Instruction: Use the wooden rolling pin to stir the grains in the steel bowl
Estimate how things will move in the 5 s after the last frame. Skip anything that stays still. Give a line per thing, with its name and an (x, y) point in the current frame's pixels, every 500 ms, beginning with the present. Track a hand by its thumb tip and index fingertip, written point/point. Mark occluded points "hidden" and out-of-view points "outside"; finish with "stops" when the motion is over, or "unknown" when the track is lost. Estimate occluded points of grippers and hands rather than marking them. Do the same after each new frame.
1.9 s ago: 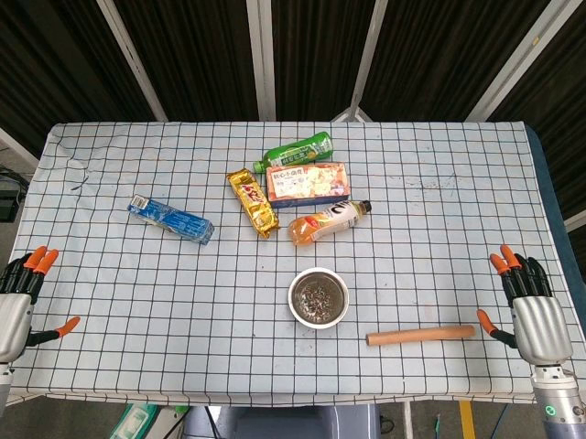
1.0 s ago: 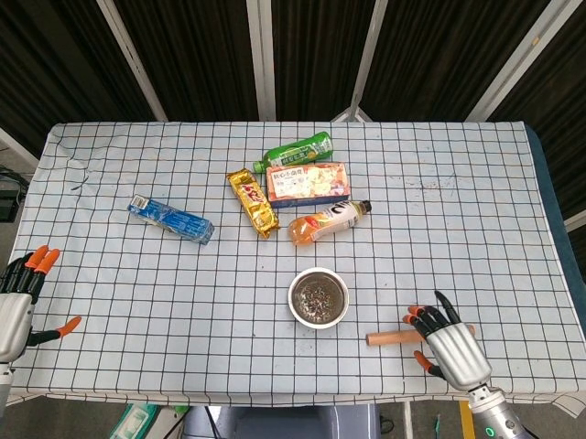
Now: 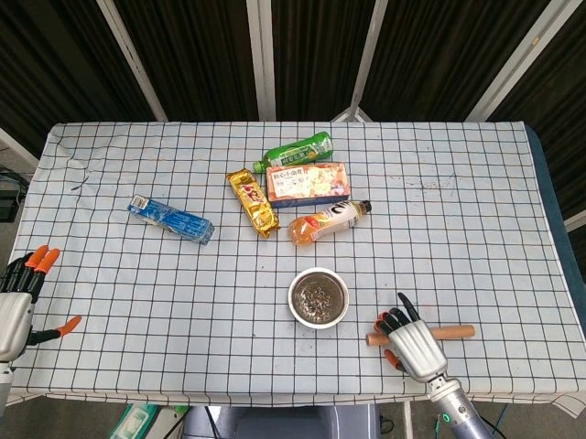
wooden rolling pin: (420, 335) (420, 335) (420, 335) (421, 334) (421, 334) (422, 333) (421, 325) (424, 295) (414, 263) (377, 260) (346, 271)
right robot hand: (385, 351)/(375, 328) (381, 348)/(372, 327) (379, 346)/(372, 327) (378, 345)/(372, 328) (379, 343)/(374, 327) (380, 339)/(374, 323) (384, 327)/(379, 310) (400, 287)/(401, 268) (411, 246)/(417, 226) (381, 251)/(375, 235) (348, 264)/(343, 249)

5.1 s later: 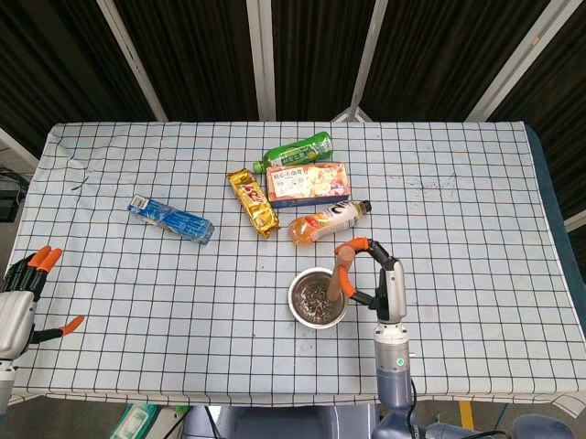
wooden rolling pin: (340, 273) (330, 271) (328, 273) (329, 277) (330, 276) (331, 276) (334, 276) (366, 260) (438, 246) (443, 253) (440, 248)
right robot hand: (342, 267)/(336, 252) (331, 264)/(327, 248) (329, 265)/(324, 252) (330, 271)/(326, 256) (331, 269)/(327, 255) (331, 269)/(327, 255) (333, 271)/(329, 256) (359, 259)/(357, 240) (410, 247)/(411, 223) (416, 272)/(412, 225) (437, 292)/(433, 238)

